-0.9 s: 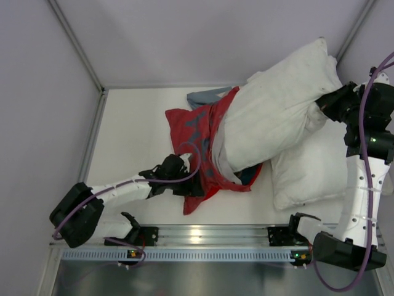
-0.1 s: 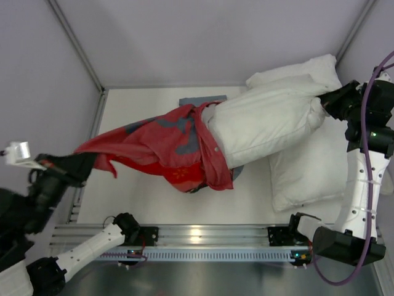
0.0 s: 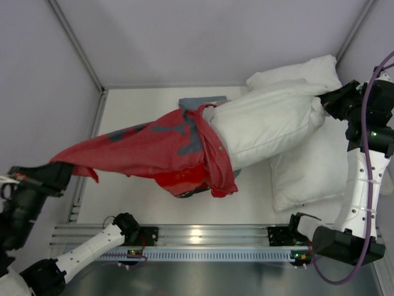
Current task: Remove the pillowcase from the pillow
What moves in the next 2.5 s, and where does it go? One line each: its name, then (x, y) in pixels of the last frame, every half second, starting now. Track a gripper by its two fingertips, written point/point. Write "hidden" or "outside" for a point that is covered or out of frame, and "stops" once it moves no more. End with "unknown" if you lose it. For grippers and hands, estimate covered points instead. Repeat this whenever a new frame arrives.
red patterned pillowcase: (165, 151) (151, 159) (127, 176) (104, 192) (116, 185) (139, 174)
white pillow with tag: (257, 128) (263, 131) (272, 131) (281, 132) (255, 138) (219, 148)
blue and beige cloth: (209, 120) (209, 120) (209, 120) (209, 120) (200, 116) (188, 112)
robot's left gripper: (75, 153)/(75, 153) (41, 170)/(41, 170) (27, 173)/(27, 173) outside (122, 164)/(122, 164) (171, 134)/(171, 134)
robot's right gripper: (320, 96)/(321, 96) (328, 96)/(328, 97) (336, 89)/(336, 89) (347, 77)/(348, 78) (308, 76)/(309, 77) (259, 115)/(260, 115)

